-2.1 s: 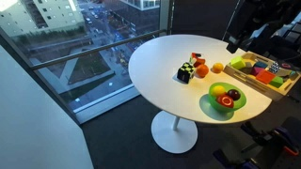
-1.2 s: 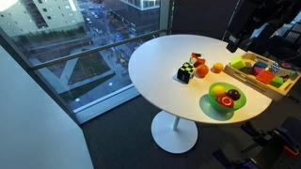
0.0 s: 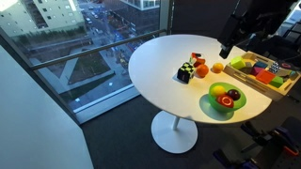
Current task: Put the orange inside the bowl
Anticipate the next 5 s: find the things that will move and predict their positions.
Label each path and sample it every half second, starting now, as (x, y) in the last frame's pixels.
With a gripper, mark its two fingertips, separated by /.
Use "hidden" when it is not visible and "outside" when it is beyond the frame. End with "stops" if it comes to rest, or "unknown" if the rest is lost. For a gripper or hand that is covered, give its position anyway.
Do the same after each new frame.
gripper: (250, 50)/(224, 57) (245, 53)/(220, 58) (241, 54)/(220, 59) (241, 55)/(222, 61) (241, 55)/(222, 61) (241, 57)/(222, 62) (240, 56)/(222, 60) (240, 54)/(222, 59) (240, 57)/(224, 61) (240, 59)/(224, 64) (238, 60)/(222, 65)

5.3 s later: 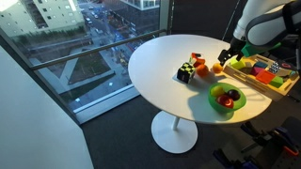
gripper: (237, 60)/(222, 65) (237, 60)/(222, 65) (236, 62)/(221, 67) (232, 65)/(218, 70) (230, 64)/(216, 67) (227, 64)/(214, 67) (225, 64)/(212, 67) (225, 64)/(212, 67) (225, 64)/(212, 67) (223, 64)/(210, 67) (222, 64)/(209, 68)

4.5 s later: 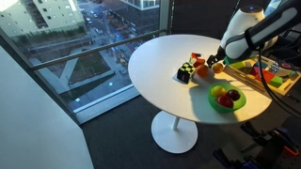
small yellow-orange orange: (218, 68) (218, 68) (217, 68) (216, 68) (218, 65) (220, 63) (222, 60) (226, 58) (228, 55) (223, 56) (222, 57)
gripper: (223, 64)/(210, 67) (222, 64)/(209, 68) (222, 65)/(209, 69) (221, 67)/(210, 70) (220, 66)/(211, 69) (224, 63)/(214, 66) (227, 61)/(218, 64) (232, 60)/(223, 62) (234, 56)/(225, 58) (228, 57)/(219, 60) (227, 57)/(217, 61)

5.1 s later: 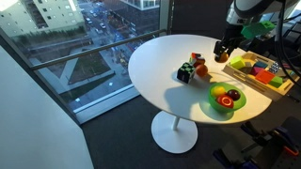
small yellow-orange orange: (222, 57) (218, 59) (215, 60) (219, 64) (224, 73) (225, 84) (225, 92) (222, 93) (218, 93) stops
gripper: (227, 57)/(217, 61) (226, 58)/(217, 61) (220, 60)/(211, 64) (223, 64)/(215, 69) (229, 70)/(223, 77) (228, 82)/(223, 90) (229, 89)/(225, 97) (230, 87)/(225, 99) (230, 84)/(225, 96) (234, 79)/(229, 89) (241, 70)/(235, 80)

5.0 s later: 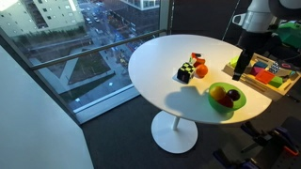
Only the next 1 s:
gripper: (241, 70)/(235, 80) (252, 63)/(246, 73) (265, 58)/(260, 69)

